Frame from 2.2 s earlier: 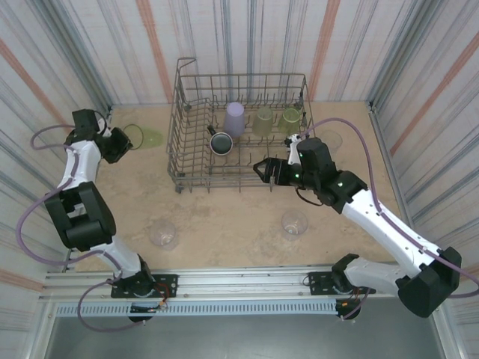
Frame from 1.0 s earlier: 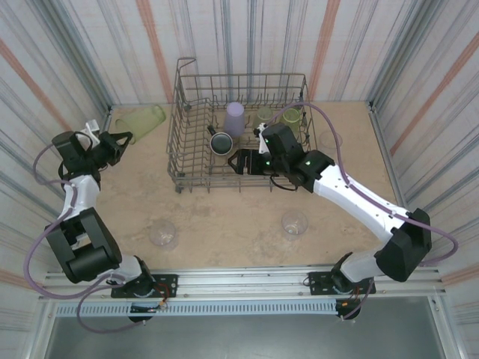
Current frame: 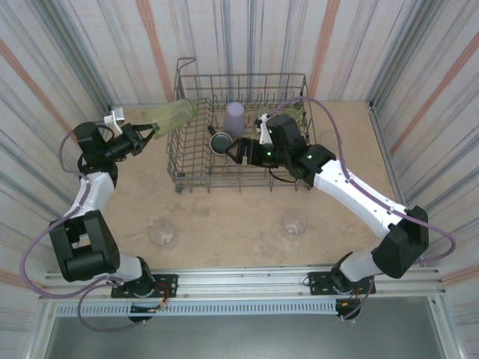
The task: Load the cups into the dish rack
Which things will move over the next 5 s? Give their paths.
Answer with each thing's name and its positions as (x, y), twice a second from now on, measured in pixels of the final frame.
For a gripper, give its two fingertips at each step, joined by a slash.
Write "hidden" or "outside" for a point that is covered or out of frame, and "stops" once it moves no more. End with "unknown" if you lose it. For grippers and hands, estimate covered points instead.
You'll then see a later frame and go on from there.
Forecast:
tall green translucent cup: (170, 117) (179, 119) (180, 120) (182, 121) (182, 122) (182, 121) (187, 120) (208, 117) (230, 116) (254, 123) (261, 124)
robot's left gripper: (157, 127)/(157, 127) (166, 128)/(166, 128) (167, 129)/(167, 129) (168, 129)/(168, 129) (168, 129)/(168, 129) (168, 129)/(168, 129) (165, 131)/(168, 127) (153, 133)/(160, 125) (137, 138)/(145, 126) stops
robot's right gripper: (227, 151)/(250, 155) (216, 137)/(235, 144) (205, 118)/(220, 131) (199, 108)/(210, 127) (188, 103)/(196, 124) (188, 104)/(192, 120) (195, 102)/(200, 117) (216, 94)/(222, 109) (238, 95)/(248, 107) (256, 103)/(272, 110) (261, 103)/(280, 105)

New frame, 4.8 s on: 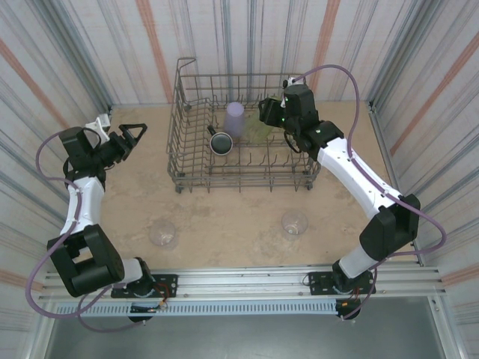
tall green translucent cup: (262, 124) (260, 123) (259, 126) (257, 131) (256, 138) (256, 142) stops
robot's left gripper: (137, 139)/(145, 127) (137, 140)/(146, 127) (138, 140)/(146, 127) (138, 139)/(146, 127) (138, 139)/(146, 127) (138, 139)/(146, 127) (137, 139)/(146, 127) (137, 141)/(146, 129) (129, 149)/(141, 132) (121, 172)/(138, 153) (131, 207)/(156, 190)
robot's right gripper: (261, 104)/(279, 108) (257, 104)/(276, 104) (252, 105)/(271, 105) (251, 112)/(269, 111) (247, 123)/(264, 121) (245, 126)/(268, 124) (246, 126)/(272, 125) (249, 124)/(276, 125) (265, 139)/(292, 142) (273, 152)/(299, 154) (274, 161)/(300, 163)

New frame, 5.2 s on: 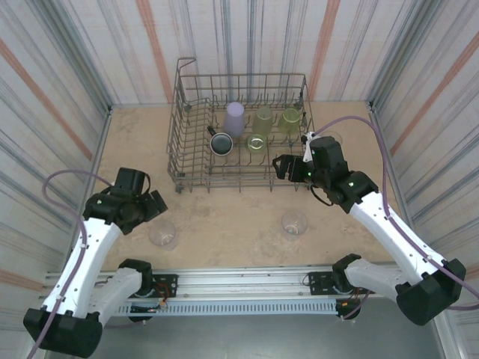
clear plastic cup: (163, 234) (163, 234) (165, 231) (169, 221) (164, 208) (155, 190) (155, 161) (156, 132) (167, 111) (192, 104) (211, 102)
robot's left gripper: (136, 221)/(161, 206) (143, 234)/(161, 224) (154, 235)/(157, 233) (158, 230)/(159, 229) (157, 210)/(158, 210) (136, 201)/(137, 200) (127, 168)/(129, 168) (140, 135)/(141, 135) (153, 118)/(154, 117) (181, 112)/(181, 111) (202, 112)/(202, 111)
robot's right gripper: (275, 162)/(300, 164) (276, 162)/(301, 164) (276, 162)/(301, 165) (274, 163)/(299, 166) (273, 164)/(298, 166) (273, 165)/(297, 168) (272, 166)/(296, 170) (263, 158)/(284, 164) (255, 148)/(274, 156) (243, 131)/(255, 142) (239, 111)/(243, 127)

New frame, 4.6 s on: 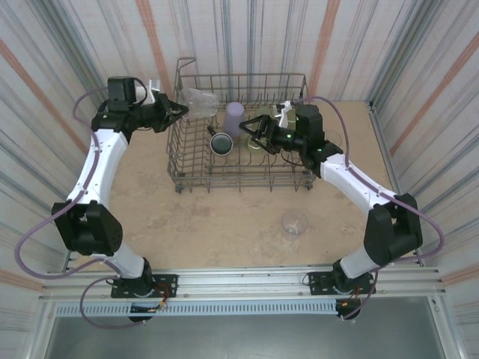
clear plastic cup: (198, 103) (215, 102) (226, 100) (228, 102) (231, 103) (231, 106) (233, 110) (222, 130) (212, 144) (201, 154) (193, 159)
robot's left gripper: (187, 111)/(187, 110) (204, 111)/(205, 110) (215, 108)/(215, 107) (218, 111)/(219, 110) (221, 112)/(221, 111) (214, 116)/(216, 106) (175, 109)/(179, 93) (138, 134)/(144, 116) (138, 149)/(148, 133) stops
robot's right gripper: (241, 126)/(252, 138) (239, 108)/(242, 125) (241, 98)/(240, 118) (240, 95)/(238, 113) (239, 94)/(237, 108) (240, 97)/(239, 111) (239, 99)/(245, 110) (216, 123)/(230, 124) (209, 143)/(223, 136) (195, 152)/(207, 141) (189, 157)/(200, 145)

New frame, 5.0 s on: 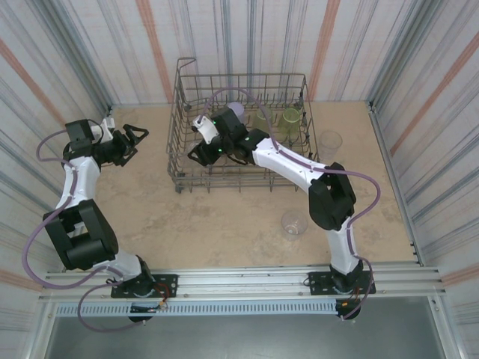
clear plastic cup: (193, 159) (187, 165) (186, 168) (185, 171) (185, 171) (185, 171) (185, 171) hidden (185, 171) stops
robot's left gripper: (137, 149)/(147, 133) (137, 150)/(148, 133) (137, 150)/(148, 133) (137, 150)/(148, 133) (136, 150)/(146, 133) (125, 151)/(139, 134) (142, 157)/(165, 147) (194, 174)/(221, 174) (246, 195)/(274, 203) (270, 212)/(293, 220) (276, 221)/(291, 227)
robot's right gripper: (190, 156)/(201, 145) (185, 164)/(195, 153) (183, 169)/(193, 157) (179, 172)/(193, 153) (184, 167)/(200, 147) (210, 158)/(231, 142) (252, 153)/(278, 147) (286, 154)/(313, 156) (302, 162)/(328, 167) (310, 164)/(336, 170) (311, 165)/(336, 173)

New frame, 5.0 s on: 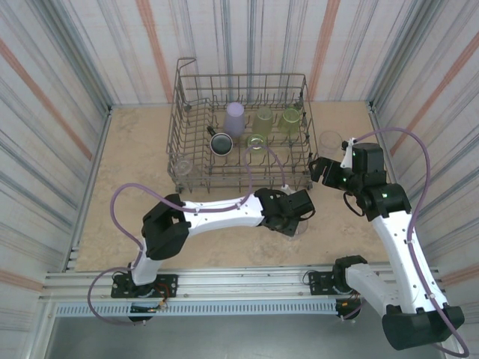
clear plastic cup: (294, 224) (291, 219) (288, 215) (284, 210) (248, 186) (223, 160) (198, 130) (192, 114) (189, 119) (185, 118) (186, 116)
robot's left gripper: (277, 221)/(291, 226) (284, 222)/(285, 222) (279, 218)/(280, 218) (270, 203)/(271, 203) (232, 184)/(233, 184) (207, 161)/(208, 161) (184, 133)/(185, 133) (179, 120)/(180, 119) (179, 125)/(179, 124) (174, 123)/(174, 123) (175, 123)/(175, 122)
robot's right gripper: (311, 165)/(336, 173) (311, 166)/(336, 174) (310, 166)/(335, 174) (307, 166)/(331, 175) (292, 160)/(314, 166) (271, 154)/(293, 157) (254, 148)/(275, 150) (232, 138)/(253, 141) (217, 131)/(235, 134) (203, 124)/(218, 127) (196, 119)/(208, 122)

